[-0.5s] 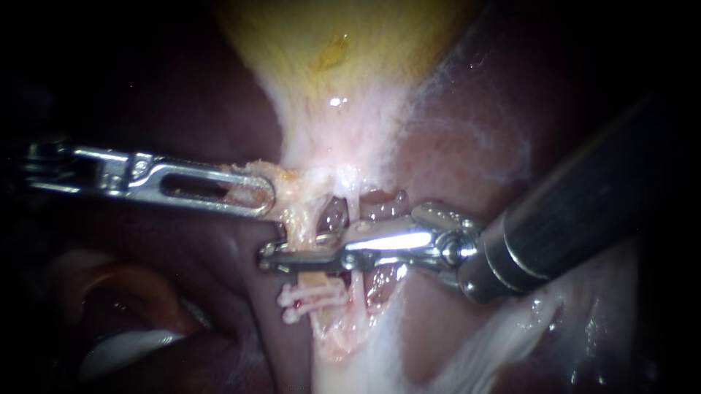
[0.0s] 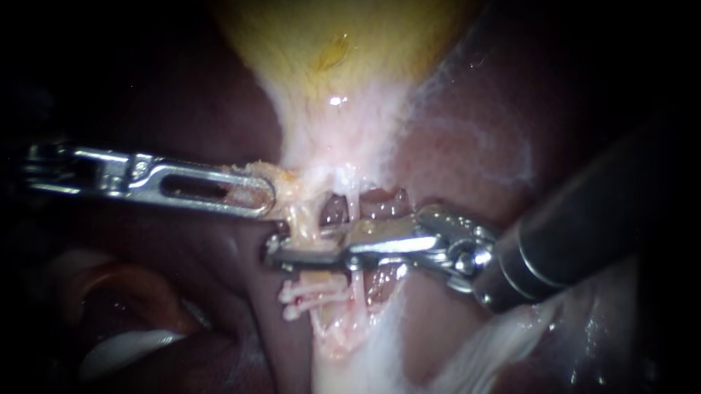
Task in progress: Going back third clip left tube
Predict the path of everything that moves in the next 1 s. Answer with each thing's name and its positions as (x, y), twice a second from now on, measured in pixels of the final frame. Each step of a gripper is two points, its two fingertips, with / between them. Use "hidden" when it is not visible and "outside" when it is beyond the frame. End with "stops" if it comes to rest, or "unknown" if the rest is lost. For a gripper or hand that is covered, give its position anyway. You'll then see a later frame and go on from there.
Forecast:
right gripper: (266, 262)/(276, 229) (277, 270)/(282, 217) (379, 255)/(373, 192)

